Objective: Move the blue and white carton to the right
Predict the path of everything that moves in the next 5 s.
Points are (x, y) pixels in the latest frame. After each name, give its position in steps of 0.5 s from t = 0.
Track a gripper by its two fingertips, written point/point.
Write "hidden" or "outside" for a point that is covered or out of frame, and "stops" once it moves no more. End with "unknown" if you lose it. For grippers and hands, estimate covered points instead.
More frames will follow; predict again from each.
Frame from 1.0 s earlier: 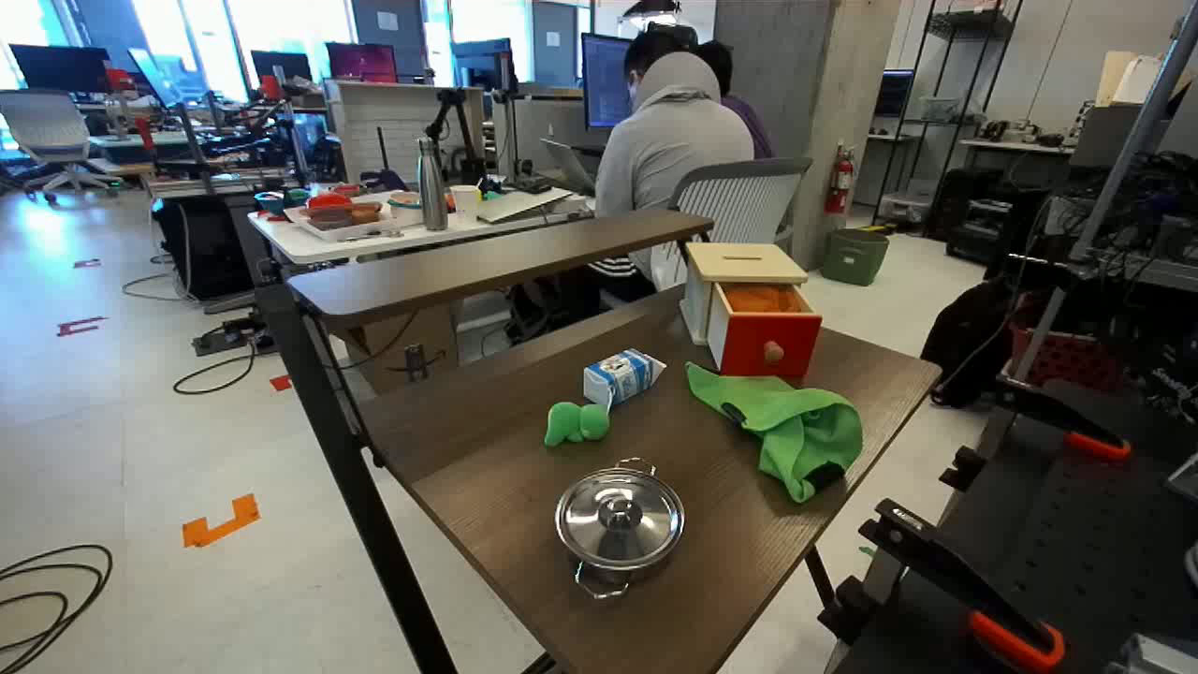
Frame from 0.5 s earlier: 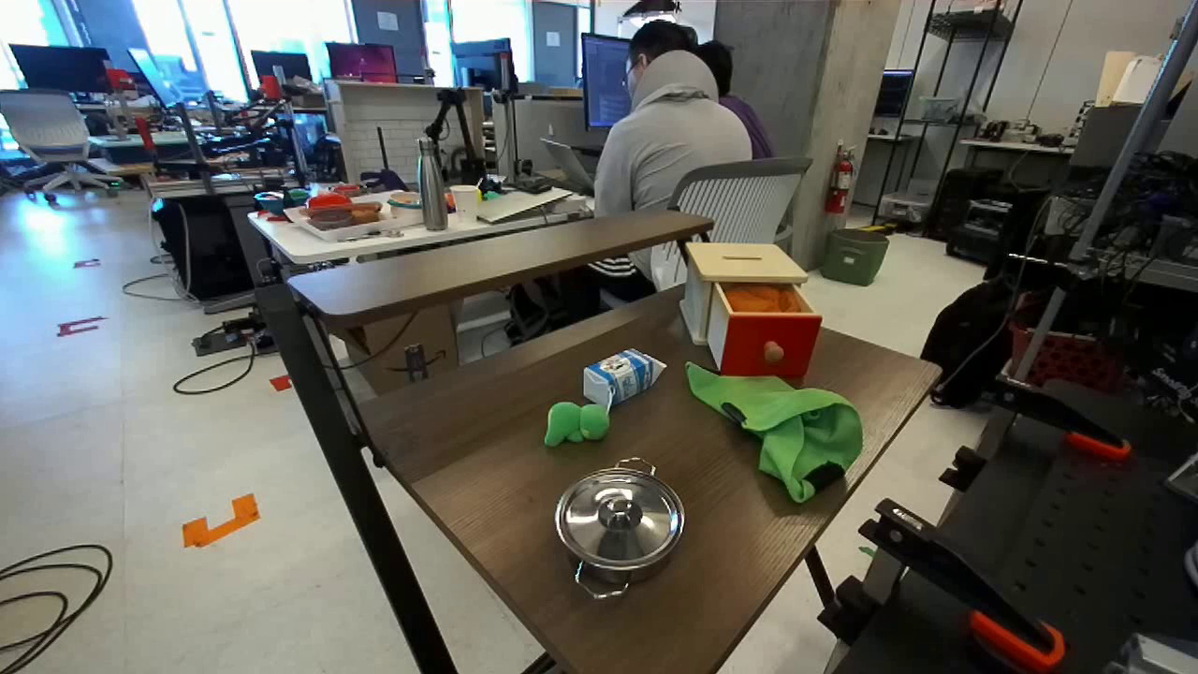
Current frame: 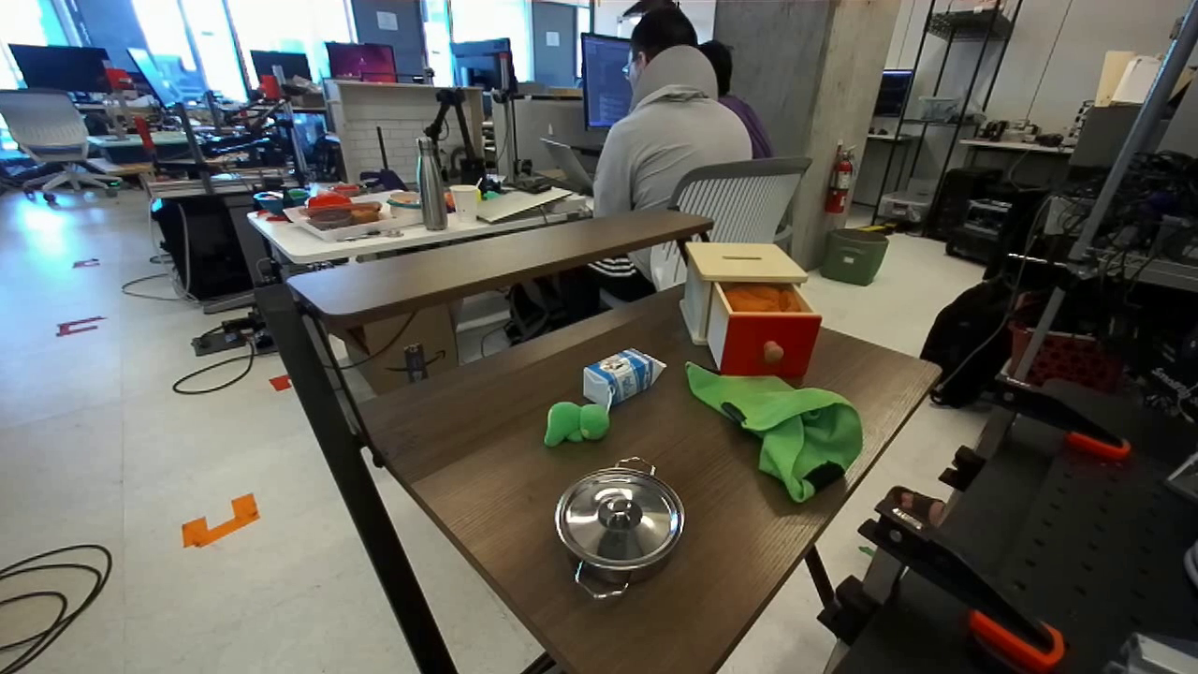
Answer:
gripper: outside outside outside (958, 7)/outside (812, 150)/(720, 138) (724, 258)/(630, 258) (700, 304)/(615, 304) (687, 334)/(609, 330) (664, 361)/(591, 351) (642, 376)/(601, 369) (631, 374)/(600, 369)

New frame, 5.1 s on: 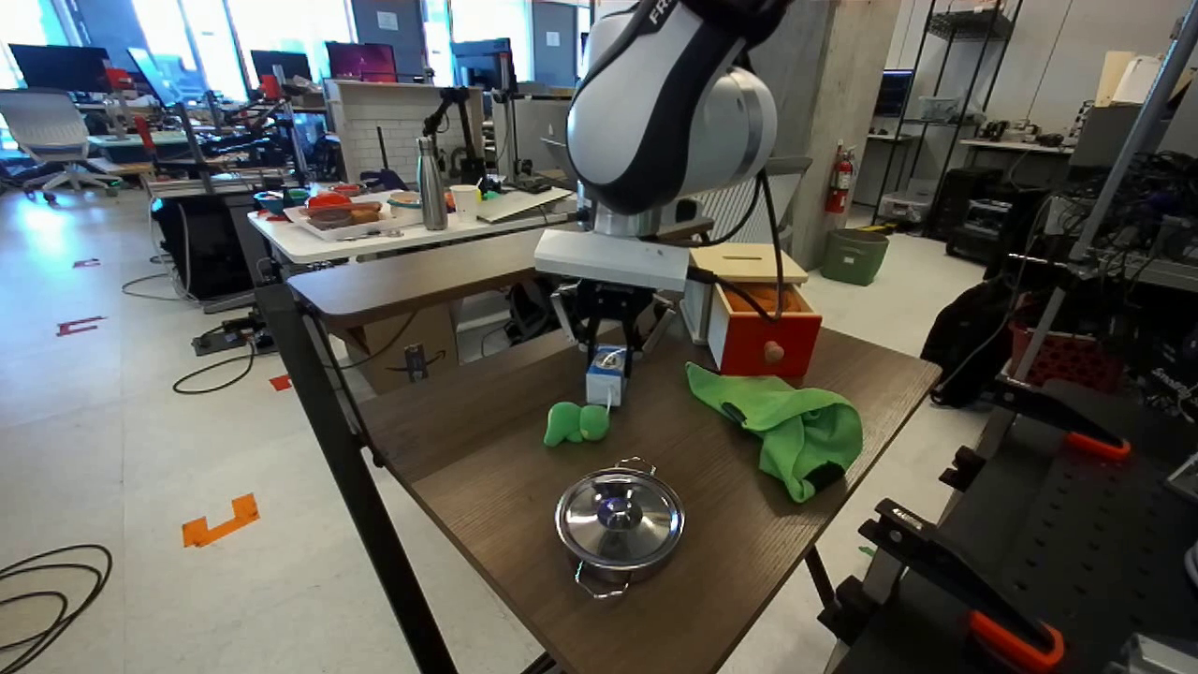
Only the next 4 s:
blue and white carton: (606, 374) (626, 318) (748, 247) (888, 252) (953, 296) (942, 329) (904, 344) (876, 346) (868, 345)
gripper: (627, 373)/(596, 368) (640, 317)/(605, 315) (757, 241)/(722, 243) (912, 247)/(880, 251) (976, 295)/(943, 299) (952, 328)/(921, 331) (914, 342)/(885, 345) (888, 335)/(856, 337) (895, 331)/(831, 332)

